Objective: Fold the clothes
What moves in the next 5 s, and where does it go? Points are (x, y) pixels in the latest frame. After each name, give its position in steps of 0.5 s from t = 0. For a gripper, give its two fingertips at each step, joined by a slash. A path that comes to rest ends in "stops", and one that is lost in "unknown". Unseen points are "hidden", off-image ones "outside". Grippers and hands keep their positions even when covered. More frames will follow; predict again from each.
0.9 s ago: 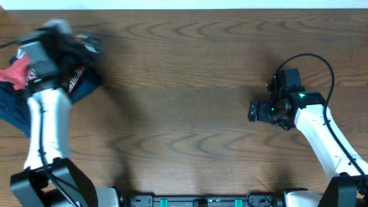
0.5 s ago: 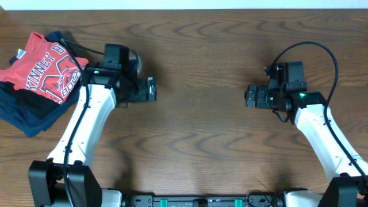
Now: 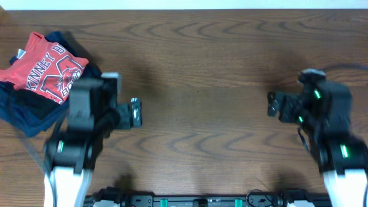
robot's left gripper: (111, 104)/(141, 105) (106, 116)/(137, 118) (106, 116)/(137, 118) (106, 116)/(137, 118) (106, 116)/(137, 118) (106, 116)/(137, 118) (106, 116)/(137, 118) (101, 122)/(133, 124) (107, 121)/(136, 123) (104, 118)/(133, 118) (104, 117)/(133, 117)
robot's right gripper: (270, 95)/(301, 98) (275, 130)/(308, 134) (274, 140)/(307, 144) (272, 128)/(304, 127) (264, 117)/(295, 114) stops

